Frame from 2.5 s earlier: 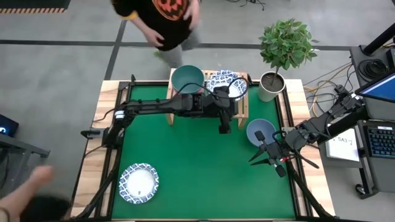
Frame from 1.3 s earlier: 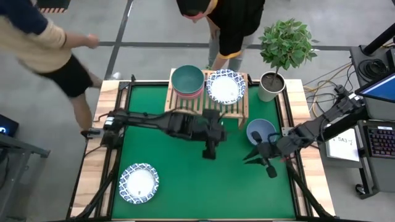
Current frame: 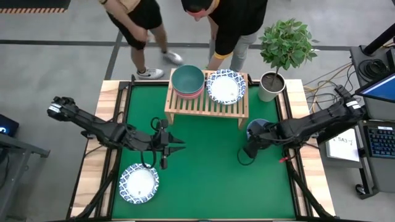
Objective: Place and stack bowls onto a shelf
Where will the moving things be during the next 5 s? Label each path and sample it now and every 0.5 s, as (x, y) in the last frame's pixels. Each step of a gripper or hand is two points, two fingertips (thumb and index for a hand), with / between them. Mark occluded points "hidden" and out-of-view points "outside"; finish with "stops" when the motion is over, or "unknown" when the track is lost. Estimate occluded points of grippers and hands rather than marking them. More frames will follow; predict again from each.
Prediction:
blue bowl: (261, 133) (256, 137) (252, 141) (233, 124) (211, 102) (189, 80) (190, 74) (188, 79) stops
hand on the right: outside outside outside outside outside (204, 67)/(202, 72) outside outside outside outside (223, 42)/(221, 47)
robot's left gripper: (185, 143)/(185, 146) (185, 143)/(185, 146) (182, 138)/(183, 142) (180, 139)/(180, 142) (174, 137)/(174, 140) stops
robot's right gripper: (248, 143)/(250, 141) (248, 142)/(251, 139) (246, 150)/(246, 150) (224, 167)/(224, 167) (201, 126)/(201, 126) (188, 99)/(188, 99) (188, 88)/(188, 88) (188, 90)/(188, 86) (183, 92)/(184, 87) (181, 83)/(181, 83) (178, 81)/(178, 81)

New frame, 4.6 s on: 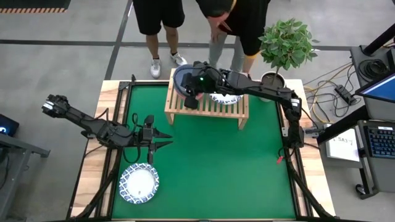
blue and white patterned bowl: (139, 183) (139, 183) (139, 183) (139, 183) (139, 183) (139, 183) (140, 184) (145, 184) (175, 168) (207, 133) (228, 94)
hand on the left: (226, 33)/(218, 43) (213, 31)/(209, 38) (209, 37)/(206, 46) (218, 26)/(215, 32) (208, 17)/(204, 24) (211, 18)/(207, 26) (211, 17)/(205, 26) (215, 15)/(207, 25) (213, 21)/(205, 30) (215, 26)/(208, 34) (215, 26)/(211, 35)
hand on the right: outside (223, 42)/(221, 47) (233, 56)/(236, 64) (256, 33)/(259, 39) outside (255, 28)/(261, 34) (254, 27)/(261, 34) (255, 25)/(262, 33) (235, 33)/(241, 46) (215, 50)/(218, 63) (206, 64)/(206, 71)
robot's left gripper: (173, 138)/(173, 141) (173, 138)/(173, 141) (173, 139)/(173, 142) (182, 154)/(182, 157) (169, 176)/(170, 178) (152, 191)/(157, 194) (154, 190)/(159, 193) (156, 191)/(157, 191) (173, 190)/(173, 190) (205, 147)/(205, 147) (221, 106)/(221, 106)
robot's right gripper: (182, 85)/(182, 85) (178, 81)/(178, 81) (189, 109)/(189, 109) (222, 144)/(222, 144) (246, 157)/(246, 157) (250, 163)/(250, 163) stops

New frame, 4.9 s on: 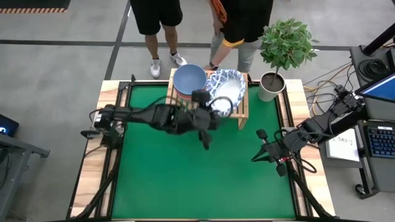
blue and white patterned bowl: (226, 97) (236, 82) (238, 84) (235, 82) (233, 88) (232, 88) stops
hand on the left: (222, 28)/(218, 35) (184, 17)/(184, 36) (187, 14)/(184, 34) (172, 1)/(172, 17) (221, 33)/(217, 39) (221, 32)/(216, 39) outside (221, 33)/(216, 40) (221, 33)/(216, 40) (222, 33)/(217, 40) outside
hand on the right: (205, 67)/(204, 73) (212, 54)/(211, 64) (209, 51)/(209, 62) (207, 51)/(206, 60) (207, 57)/(204, 65) (199, 60)/(201, 70) outside outside outside (195, 60)/(198, 70) outside
robot's left gripper: (219, 111)/(219, 111) (230, 100)/(230, 100) (232, 100)/(232, 100) (231, 98)/(231, 99) (230, 97)/(231, 100) (230, 95)/(231, 102) (242, 99)/(244, 105) (233, 99)/(235, 102) (237, 96)/(238, 99) (232, 97)/(234, 102) (240, 99)/(242, 108)

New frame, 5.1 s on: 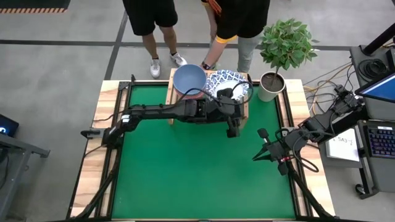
hand on the left: outside outside (201, 68)/(196, 72) outside outside outside (206, 43)/(198, 47) (203, 16)/(196, 22) outside outside outside
hand on the right: outside outside (210, 68)/(212, 74) (217, 62)/(219, 68) (231, 51)/(232, 58) (235, 49)/(236, 56) (243, 47)/(245, 55) (253, 38)/(258, 45) (252, 17)/(256, 24) outside outside
robot's left gripper: (243, 105)/(245, 114) (240, 102)/(240, 103) (240, 107)/(240, 107) (236, 96)/(236, 96) (233, 102)/(233, 102) (227, 120)/(227, 120) (219, 138)/(219, 138) (200, 146)/(200, 146) (169, 130)/(169, 130) (158, 126)/(158, 126) (158, 129)/(158, 129)
robot's right gripper: (253, 160)/(253, 160) (253, 160)/(253, 160) (253, 160)/(253, 160) (253, 160)/(253, 160) (253, 160)/(253, 160) (256, 158)/(256, 158) (260, 155)/(260, 155) (260, 154)/(260, 154) (256, 144)/(256, 144) (260, 135)/(260, 135) (256, 138)/(256, 138)

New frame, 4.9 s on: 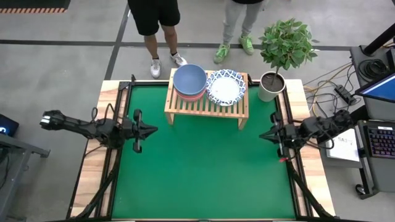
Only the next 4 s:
hand on the right: outside outside outside outside outside outside (262, 6)/(264, 13) outside (243, 4)/(244, 10)
robot's left gripper: (158, 128)/(158, 128) (158, 135)/(158, 135) (158, 135)/(158, 135) (158, 135)/(158, 135) (159, 136)/(159, 136) stops

